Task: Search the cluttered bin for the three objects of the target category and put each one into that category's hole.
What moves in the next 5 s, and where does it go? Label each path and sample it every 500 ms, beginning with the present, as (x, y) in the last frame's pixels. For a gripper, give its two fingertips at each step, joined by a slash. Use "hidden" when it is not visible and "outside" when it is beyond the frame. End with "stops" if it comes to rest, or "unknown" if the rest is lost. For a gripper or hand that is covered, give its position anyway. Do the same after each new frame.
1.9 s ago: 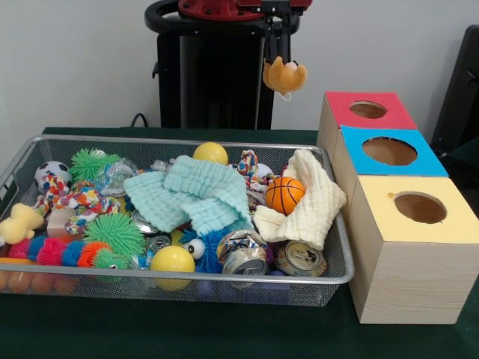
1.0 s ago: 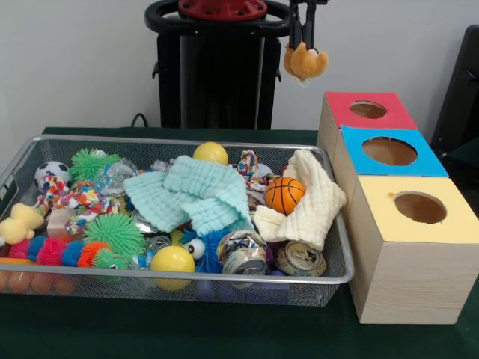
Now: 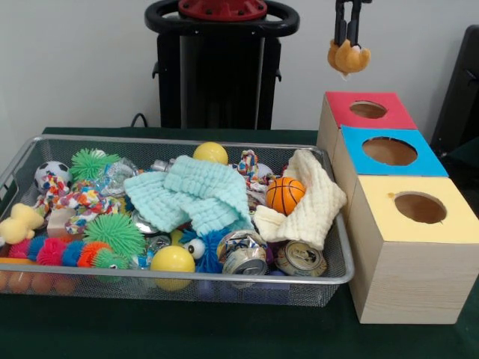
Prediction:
small brown plush animal: (349, 58) (347, 69) (350, 75) (362, 73) (364, 74) (350, 84) (354, 91) (359, 95) (359, 98) (351, 108) (363, 115)
small orange basketball: (285, 196) (285, 196) (285, 196) (286, 197) (296, 209) (298, 215) stops
gripper: (342, 42)/(342, 42) (341, 54)/(341, 54) (340, 62)/(340, 62) (353, 58)/(353, 58) (355, 59)/(355, 59) (341, 68)/(341, 68) (337, 79)/(337, 79) (352, 80)/(352, 80) (349, 82)/(349, 82) (339, 95)/(339, 95) (350, 106)/(350, 106)

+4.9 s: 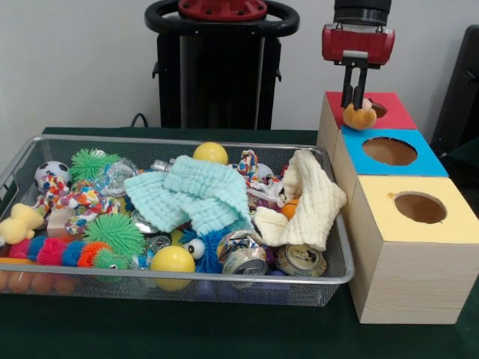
small brown plush animal: (360, 116) (376, 111) (378, 110) (369, 110) (363, 111) (363, 111) (368, 110) (371, 109) (375, 108) (377, 108) hidden
gripper: (346, 105)/(346, 105) (365, 102)/(365, 102) (365, 100)/(365, 100) (350, 104)/(350, 104) (346, 105)/(346, 105) (347, 106)/(347, 106) (351, 107)/(351, 107) (359, 102)/(359, 102) (369, 101)/(345, 99) stops

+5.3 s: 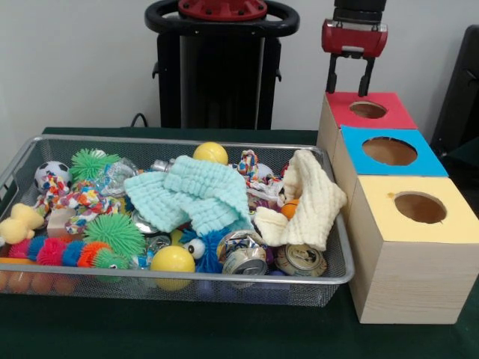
gripper: (352, 92)/(328, 90) (325, 84)/(303, 80) (313, 83)/(289, 79) (302, 102)/(274, 97) (264, 125)/(235, 121) (221, 141)/(194, 140) (200, 153)/(172, 155) (174, 169)/(144, 174) (163, 178)/(133, 186) (165, 181)/(134, 189) (124, 182)/(91, 184)

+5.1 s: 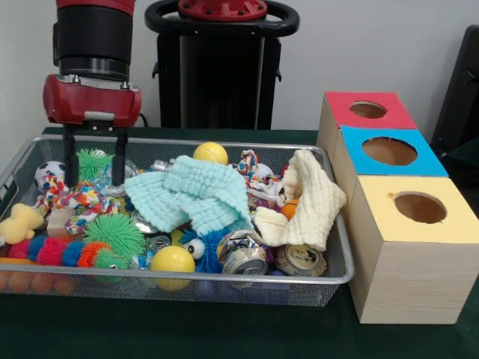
gripper: (119, 182)/(86, 184) (100, 187)/(66, 181) (127, 200)/(94, 191) (43, 188)/(12, 173) outside outside outside outside outside outside outside

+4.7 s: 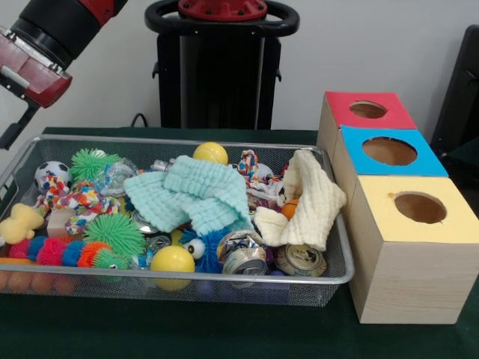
gripper: outside (8, 152)/outside (37, 167)/(6, 153) (54, 170)/(24, 157) (64, 174)/(34, 162) (67, 185)/(36, 174) (57, 196)/(25, 184) (45, 206)/(11, 195) (60, 225)/(26, 216) (70, 232)/(37, 224) (54, 227)/(21, 220)

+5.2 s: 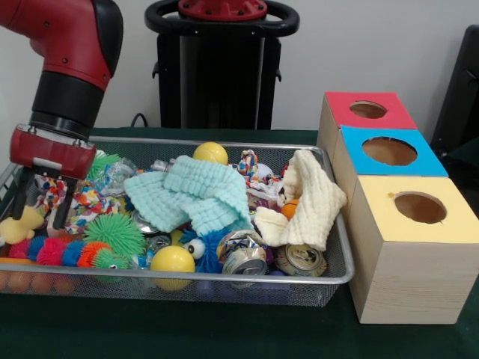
gripper: (49, 225)/(16, 217) (42, 222)/(8, 214) (46, 236)/(13, 230) (29, 235)/outside (7, 227)/outside (17, 221)/outside (53, 226)/(22, 218) (41, 216)/(12, 208) (39, 193)/(13, 185) (64, 192)/(39, 184) (66, 195)/(41, 187)

